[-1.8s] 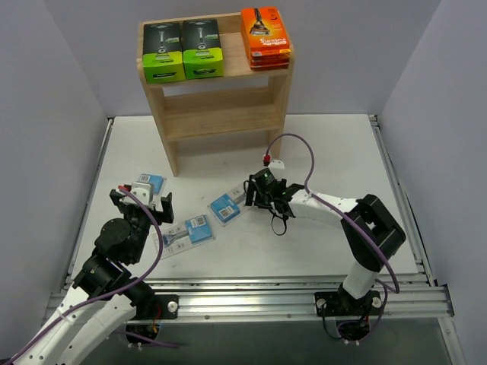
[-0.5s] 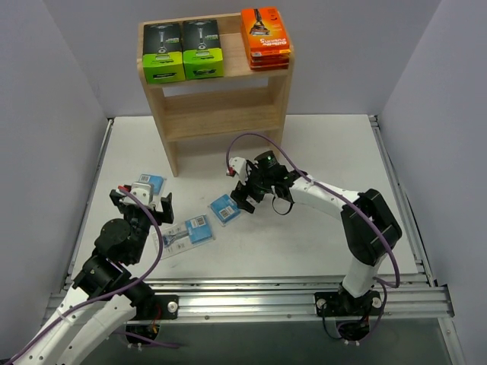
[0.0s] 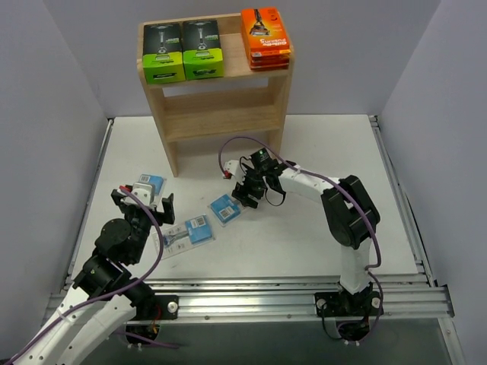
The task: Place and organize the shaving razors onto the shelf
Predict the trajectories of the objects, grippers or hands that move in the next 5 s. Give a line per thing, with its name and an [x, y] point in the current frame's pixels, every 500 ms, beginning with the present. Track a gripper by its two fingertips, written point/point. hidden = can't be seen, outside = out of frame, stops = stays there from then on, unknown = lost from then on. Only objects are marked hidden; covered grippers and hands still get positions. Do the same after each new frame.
blue razor blister pack: [237, 201] [237, 201] [237, 201] [235, 201] [233, 201] [233, 200] hidden hidden hidden [238, 211] [238, 210]
right gripper: [254, 208]/[233, 195] [253, 210]/[231, 197] [252, 207]/[230, 196] [249, 210]/[226, 203] [245, 207]/[224, 200] [242, 205]/[224, 193] [240, 211]/[229, 196] [239, 218]/[232, 200] stops

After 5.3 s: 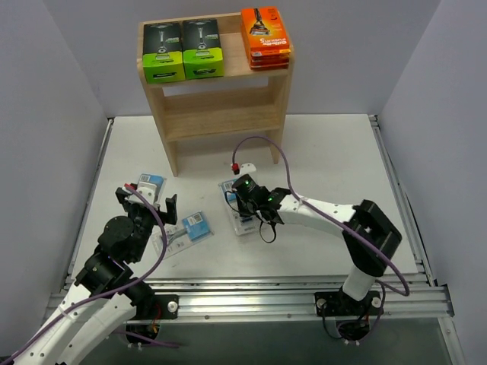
blue razor blister pack: [239, 207] [247, 171] [254, 135] [254, 118] [254, 113] [256, 120] [257, 124] stops
left gripper: [119, 189]/[175, 195] [126, 187]/[181, 198] [126, 187]/[182, 198] [127, 187]/[183, 199] [128, 187]/[184, 200] [128, 187]/[185, 200] [129, 187]/[185, 200] [129, 187]/[185, 200] [129, 187]/[184, 200] [165, 178]/[200, 187] [203, 169]/[216, 173]
right gripper: [243, 211]/[237, 198] [250, 177]/[253, 164] [253, 142]/[256, 130] [250, 125]/[254, 114] [248, 120]/[253, 110] [246, 117]/[259, 112] [247, 107]/[272, 106] [248, 103]/[280, 103] [263, 99]/[300, 105] [279, 130]/[311, 129] [295, 163]/[321, 154]

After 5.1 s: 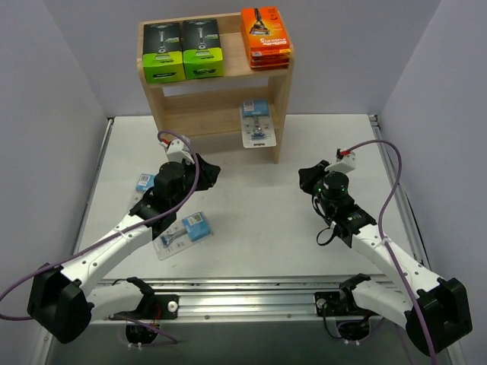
blue razor blister pack: [257, 124] [257, 124] [257, 124] [257, 124] [257, 124] [258, 123] [260, 120] [260, 113] [261, 107] stops
left gripper: [213, 167]/[221, 169] [225, 144]/[228, 146] [239, 138]/[241, 140] [244, 138]/[246, 140] [246, 137]/[248, 140] [248, 139]/[249, 141] [249, 135]/[250, 138] [250, 128]/[251, 131] [251, 122]/[252, 124] [251, 118]/[252, 120] [252, 118]/[252, 120]
right gripper: [300, 172]/[323, 161] [299, 178]/[327, 166] [301, 178]/[329, 165] [301, 179]/[329, 165] [300, 179]/[328, 165] [300, 179]/[329, 165] [302, 179]/[330, 164] [304, 178]/[331, 164] [305, 178]/[333, 164] stops

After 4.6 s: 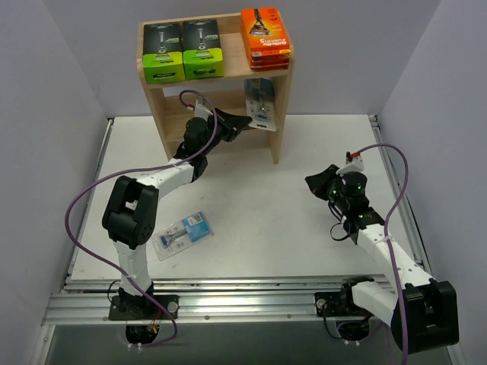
left gripper: [251, 117]/[252, 119] [252, 118]/[253, 120] [253, 118]/[254, 120] [223, 99]/[259, 111] [225, 97]/[260, 113] [228, 96]/[261, 114] [231, 95]/[261, 114] [233, 93]/[261, 112] [235, 91]/[261, 110] [237, 90]/[262, 108] [239, 89]/[263, 108]
right gripper: [306, 179]/[333, 165] [308, 179]/[336, 166] [310, 179]/[337, 166] [312, 180]/[339, 166] [312, 180]/[340, 167] [313, 181]/[340, 167] [314, 182]/[340, 168] stops

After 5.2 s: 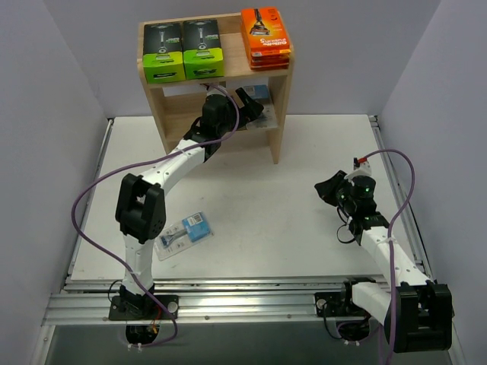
blue razor blister pack: [260, 106] [260, 106] [261, 106] [260, 107] [255, 111] [250, 116] stops
wooden shelf: [218, 91] [218, 91] [218, 91] [217, 93] [212, 100] [206, 106] stops
left gripper: [240, 89]/[263, 108] [240, 89]/[263, 108] [241, 88]/[265, 107] [233, 92]/[256, 113] [224, 106]/[245, 127] [217, 119]/[237, 141] [212, 128]/[233, 144] [207, 133]/[227, 146] [194, 149]/[218, 160] [162, 169]/[188, 174] [89, 192]/[143, 180]
right gripper: [315, 185]/[340, 170] [316, 186]/[342, 171] [317, 187]/[343, 173] [317, 190]/[343, 175] [315, 191]/[340, 176] [312, 192]/[336, 175] [310, 194]/[334, 177] [309, 195]/[331, 178] [297, 197]/[318, 179] [250, 214]/[264, 193] [210, 252]/[196, 228]

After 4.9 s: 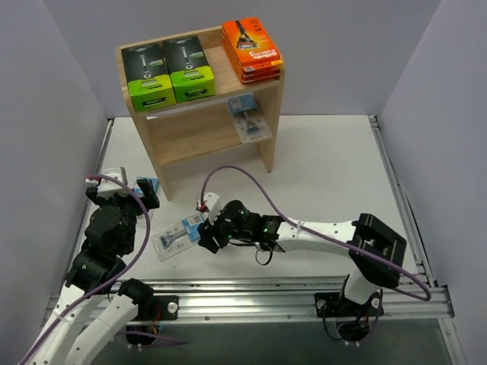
blue razor blister pack: [181, 236] [181, 236] [181, 236] [181, 236] [181, 236] [183, 236] [191, 239] [211, 245] [258, 225] [263, 226] [264, 227]
left gripper: [91, 190]/[145, 179] [73, 207]/[128, 186] [74, 206]/[129, 186] [75, 205]/[130, 186] [76, 204]/[131, 186] [77, 203]/[133, 186] [78, 202]/[134, 186] stops
right gripper: [213, 252]/[200, 227] [187, 248]/[169, 230] [185, 249]/[165, 233] [182, 248]/[160, 235] [184, 247]/[161, 236] [186, 243]/[167, 236] [192, 242]/[178, 237] [210, 245]/[195, 235] [258, 225]/[253, 212] [261, 211]/[271, 186] [275, 228]/[288, 201]

